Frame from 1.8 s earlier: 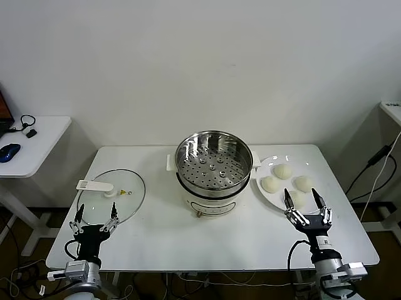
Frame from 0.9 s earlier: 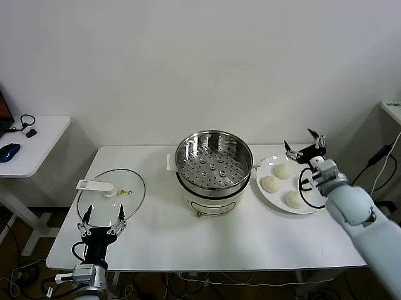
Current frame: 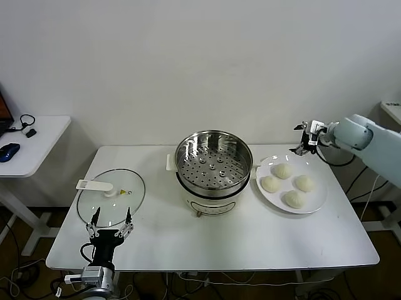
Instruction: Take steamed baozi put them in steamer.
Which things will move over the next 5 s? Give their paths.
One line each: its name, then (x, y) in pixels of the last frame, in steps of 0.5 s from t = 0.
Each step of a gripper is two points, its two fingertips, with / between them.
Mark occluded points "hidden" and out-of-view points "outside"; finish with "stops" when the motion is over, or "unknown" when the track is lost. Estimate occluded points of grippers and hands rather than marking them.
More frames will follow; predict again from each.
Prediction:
robot's left gripper: (100, 207)/(129, 207) (102, 208)/(130, 208) (102, 211)/(131, 211) (103, 212)/(131, 212) stops
robot's right gripper: (298, 130)/(294, 151) (300, 138)/(303, 158) (296, 146)/(300, 165) (291, 154)/(293, 172) (289, 160)/(289, 177) (285, 160)/(285, 178) (284, 161)/(284, 178) stops

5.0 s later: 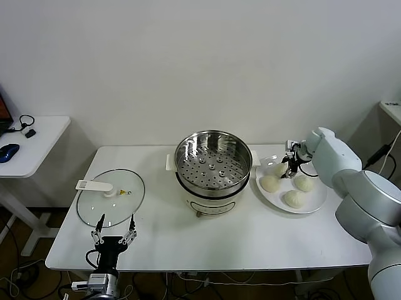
white baozi: (282, 170) (282, 150) (282, 131) (256, 106) (221, 117) (215, 137) (212, 148) (211, 149) stops
robot's right gripper: (283, 163)/(282, 178) (285, 149)/(286, 163) (276, 117)/(282, 132) (242, 98)/(258, 112) (210, 116)/(228, 126) (203, 138)/(221, 146) (203, 145)/(221, 153) (203, 145)/(219, 153) (203, 143)/(220, 153) (203, 141)/(222, 151) (217, 131)/(238, 143)

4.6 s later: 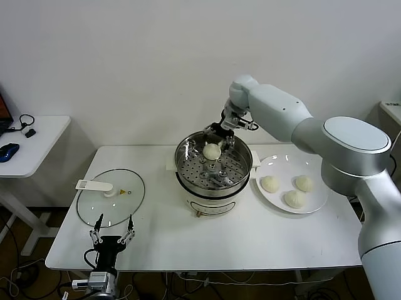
robot's right gripper: (205, 140)/(225, 150) (220, 130)/(241, 142) (250, 126)/(267, 144) (277, 137)/(287, 157) (278, 150)/(285, 169) (276, 163)/(282, 182) (273, 166)/(278, 185) (270, 171)/(274, 189) (270, 173)/(273, 191) (270, 175)/(273, 191) (271, 172)/(275, 187)

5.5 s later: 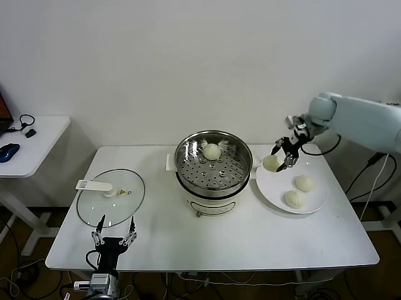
white baozi: (272, 163) (266, 139) (247, 128) (218, 140) (203, 151) (199, 158) (195, 166) stops
robot's right gripper: (272, 151)/(278, 167) (274, 122)/(282, 140) (242, 116)/(248, 134) (212, 129)/(217, 146) (199, 144)/(202, 161) (196, 152)/(199, 169) (193, 151)/(197, 171) (207, 142)/(212, 162) (256, 132)/(266, 151) (295, 147)/(309, 166) (303, 162)/(315, 182)

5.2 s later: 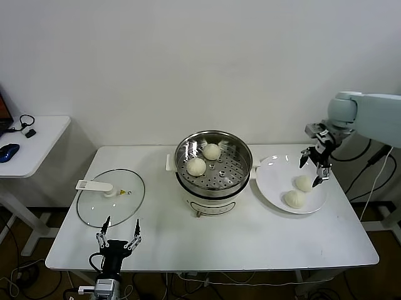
white baozi: (294, 199) (294, 199) (294, 199) (294, 199) (294, 199) (294, 199) (294, 198) (300, 193) (300, 162) (286, 132) (249, 142)
robot's right gripper: (300, 166)/(312, 186) (294, 180)/(304, 199) (292, 186)/(301, 205) (292, 186)/(300, 204) (290, 186)/(298, 205) (291, 189)/(298, 206) (292, 191)/(298, 205) (296, 184)/(303, 198) (295, 152)/(306, 166) (277, 124)/(293, 136) (240, 137)/(258, 144)

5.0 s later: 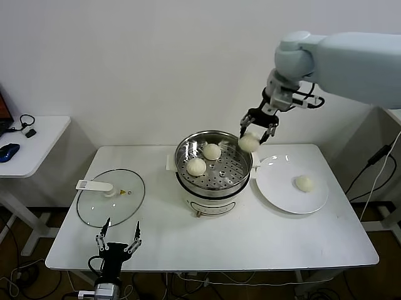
white baozi: (249, 142) (226, 159) (215, 173) (215, 178) stops
robot's left gripper: (110, 218)/(138, 221) (107, 219)/(135, 222) (105, 219)/(133, 222) (106, 218)/(134, 221) (106, 217)/(134, 220) (109, 217)/(137, 221) (110, 220)/(138, 224) (113, 227)/(140, 231) (114, 231)/(141, 236) stops
robot's right gripper: (240, 137)/(258, 144) (217, 156)/(235, 161) (207, 170)/(224, 173) (204, 171)/(226, 176) (217, 159)/(242, 165) (257, 143)/(279, 157) (291, 147)/(305, 166) (306, 153)/(317, 172) (311, 161)/(319, 180) (307, 169)/(314, 187) (304, 174)/(310, 192)

